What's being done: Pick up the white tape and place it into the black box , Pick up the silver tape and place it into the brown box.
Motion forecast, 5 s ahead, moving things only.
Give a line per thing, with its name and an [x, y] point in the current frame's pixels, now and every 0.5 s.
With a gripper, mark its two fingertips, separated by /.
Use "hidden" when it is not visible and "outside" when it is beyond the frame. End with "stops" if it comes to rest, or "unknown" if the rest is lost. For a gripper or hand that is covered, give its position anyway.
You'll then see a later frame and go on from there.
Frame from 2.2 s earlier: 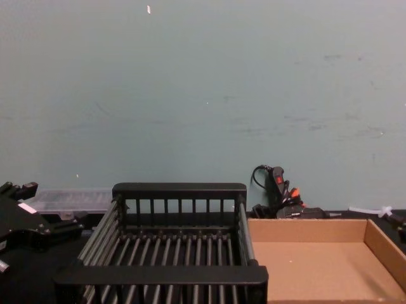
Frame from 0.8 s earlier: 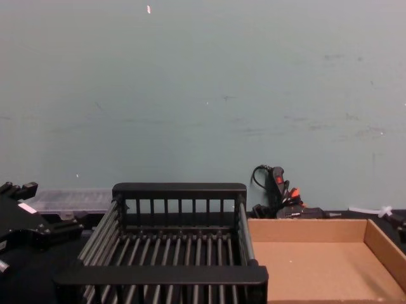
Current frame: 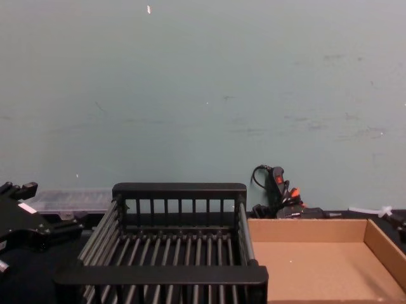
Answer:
right gripper: [388, 219]/[405, 201] [394, 218]/[405, 201] [396, 219]/[405, 203] [402, 249]/[405, 231] [405, 283]/[405, 261] outside outside outside outside outside outside

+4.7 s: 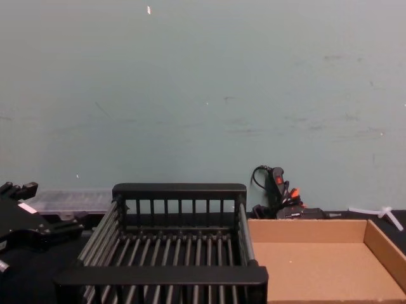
silver tape roll: hidden hidden hidden hidden [388, 239] [365, 217] [335, 207] [328, 221] [334, 238] [340, 255] [342, 262]
right gripper: outside outside outside outside [398, 219]/[405, 214] [376, 198]/[386, 193] [344, 190]/[355, 186] [330, 202]/[343, 196] [326, 214]/[344, 206] [321, 227]/[344, 216] [315, 233]/[350, 219]

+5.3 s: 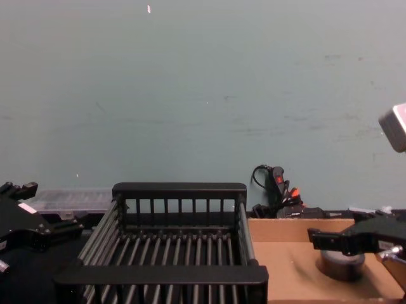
right gripper: [311, 235]/[356, 218] [314, 230]/[360, 213] [326, 229]/[372, 208] [338, 262]/[383, 235] [366, 283]/[405, 260] outside outside outside outside outside outside

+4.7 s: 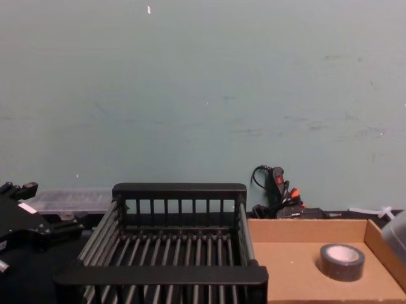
white tape roll: hidden hidden hidden hidden hidden [266, 300] [252, 248] [226, 202] [202, 199] [194, 219] [195, 244]
right gripper: outside outside outside outside outside [281, 264]/[290, 256] [267, 215]/[276, 208] [244, 178]/[252, 172] [219, 179]/[226, 174] [210, 201]/[219, 196] [204, 208]/[220, 199]

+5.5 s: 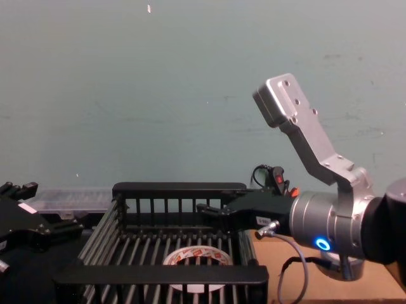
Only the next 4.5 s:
right gripper: [199, 211]/[225, 196] [191, 215]/[233, 193] [190, 215]/[233, 193] [209, 176]/[253, 157] [257, 193]/[304, 175] [306, 209]/[354, 193] [355, 226]/[405, 211] stops

